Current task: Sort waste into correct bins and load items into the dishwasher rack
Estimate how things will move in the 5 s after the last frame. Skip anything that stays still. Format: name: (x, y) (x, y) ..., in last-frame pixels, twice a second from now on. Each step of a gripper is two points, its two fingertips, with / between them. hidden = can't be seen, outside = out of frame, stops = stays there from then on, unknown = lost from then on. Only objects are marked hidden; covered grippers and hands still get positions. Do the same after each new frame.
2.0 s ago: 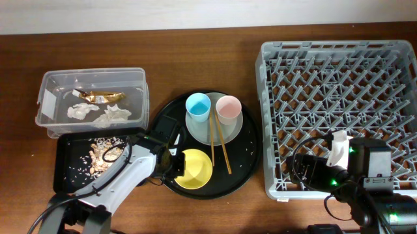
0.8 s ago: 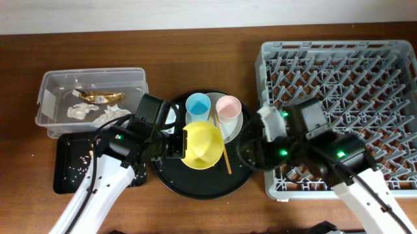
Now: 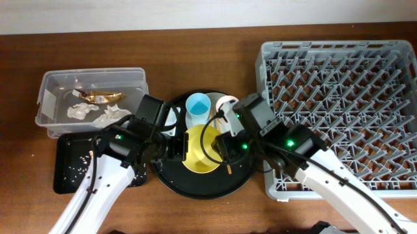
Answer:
yellow bowl: (203, 148) (203, 149) (203, 149) (204, 148) (209, 143) (225, 123) (253, 104) (313, 86) (367, 71) (349, 76) (330, 81)
robot's left gripper: (185, 149)/(185, 149) (185, 149)/(185, 149) (185, 149)/(185, 149) (185, 149)/(185, 149) (188, 142)/(198, 142) (191, 133)/(205, 134) (182, 132)/(213, 135) stops
robot's right gripper: (213, 147)/(225, 141) (219, 143)/(228, 139) (220, 143)/(227, 139) (219, 143)/(222, 141) (222, 141)/(223, 140) (240, 122)/(240, 122) (285, 91)/(286, 90) (380, 61)/(381, 61) (373, 61)/(373, 61) (335, 59)/(338, 57) (312, 64)/(322, 55)

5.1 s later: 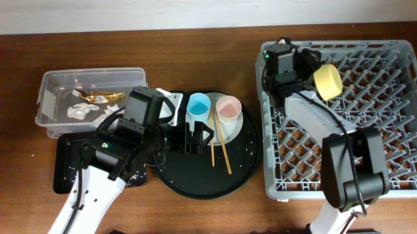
blue cup: (198, 107) (198, 107) (198, 107) (198, 107) (198, 107) (198, 107) (198, 107) (197, 105) (195, 89) (217, 100) (238, 112)
robot's left gripper: (182, 131)/(213, 134) (182, 131)/(213, 134) (182, 131)/(213, 134) (180, 125)/(211, 128) (184, 102)/(193, 100) (181, 103)/(193, 101) (184, 109)/(191, 108) (187, 108)/(189, 107) (184, 91)/(184, 91) (210, 99)/(210, 99) (235, 110)/(235, 110)
robot's right gripper: (307, 64)/(318, 54) (299, 62)/(317, 53) (271, 101)/(291, 100) (274, 100)/(301, 97) (287, 122)/(316, 123) (292, 126)/(323, 128) (292, 126)/(324, 128) (294, 127)/(326, 128) (294, 127)/(325, 129) (269, 139)/(279, 120) (269, 143)/(275, 122)

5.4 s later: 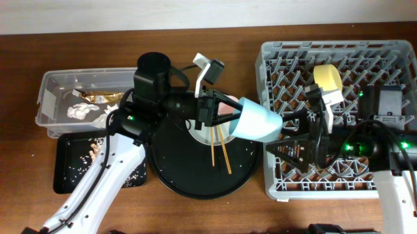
blue cup: (255, 121) (259, 123) (258, 119) (261, 115) (274, 99) (287, 84) (289, 84) (283, 92) (282, 91) (282, 93) (280, 95)
robot's left gripper: (247, 112)/(247, 112) (251, 116)/(251, 116) (249, 118)/(250, 120) (235, 100)/(243, 107) (187, 91)/(205, 86) (180, 93)/(201, 86) stops
robot's right gripper: (267, 147)/(269, 125) (261, 143)/(262, 124) (262, 135)/(263, 118) (261, 134)/(263, 119) (276, 114)/(289, 109) (290, 86)/(306, 86) (284, 94)/(298, 94) (280, 95)/(301, 96) (291, 78)/(291, 78) (289, 80)/(290, 80) (280, 89)/(281, 89)

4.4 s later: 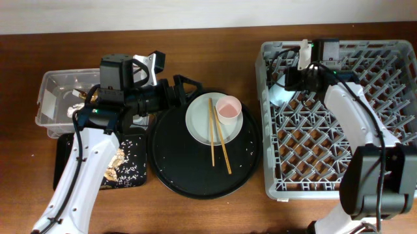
pink cup: (228, 110) (228, 110) (228, 110) (228, 110) (228, 110) (228, 110) (227, 108) (221, 96) (216, 85) (213, 89) (232, 100)
robot's left gripper: (179, 93)/(201, 86) (179, 93)/(201, 86) (179, 93)/(201, 86) (181, 91)/(193, 87) (209, 98)/(221, 97) (213, 102)/(228, 100) (215, 109)/(224, 108) (218, 107)/(218, 107) (208, 81)/(208, 81) (202, 88)/(202, 88) (225, 97)/(225, 97)
robot's right gripper: (290, 78)/(290, 78) (280, 90)/(281, 90) (280, 93)/(307, 92) (279, 94)/(309, 94) (279, 94)/(309, 94) (279, 94)/(309, 94) (279, 94)/(309, 94) (279, 94)/(309, 94) (279, 94)/(309, 94) (256, 104)/(272, 100) (243, 116)/(242, 105)

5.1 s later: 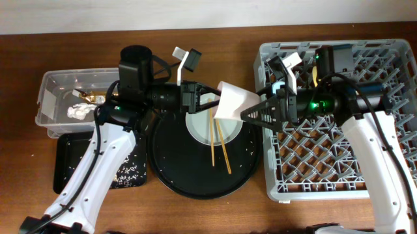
pink cup: (237, 102) (235, 101) (238, 97) (254, 95) (309, 101) (315, 113) (311, 118) (304, 124) stops
robot's left gripper: (227, 98)/(227, 98) (227, 98)/(227, 98) (216, 89)/(218, 91) (186, 75)/(193, 75) stops
robot's right gripper: (242, 116)/(240, 105) (239, 113)/(238, 105) (237, 113)/(236, 104) (260, 100)/(271, 97) (311, 114)/(328, 116) (310, 120)/(326, 123) (304, 124)/(323, 127) (300, 122)/(325, 126) (284, 111)/(285, 111) (311, 118)/(311, 119) (315, 118)/(315, 118)

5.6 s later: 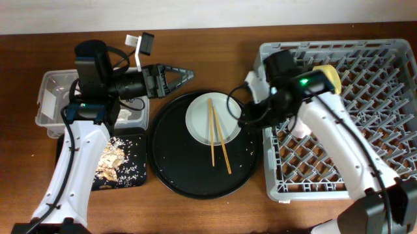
wooden chopstick: (222, 140) (222, 140) (222, 140) (223, 139) (225, 134) (248, 131) (285, 127) (281, 129) hidden hidden hidden
robot's left gripper: (185, 73)/(193, 73) (130, 54)/(139, 51) (118, 54)/(128, 49) stops
robot's right gripper: (239, 125)/(249, 123) (219, 130)/(229, 126) (217, 133)/(226, 130) (217, 133)/(226, 130) (222, 133)/(222, 133) (249, 115)/(249, 115) (282, 126)/(282, 126) (278, 123)/(279, 123) (275, 124)/(283, 125) (240, 116)/(249, 116) (208, 126)/(219, 123)

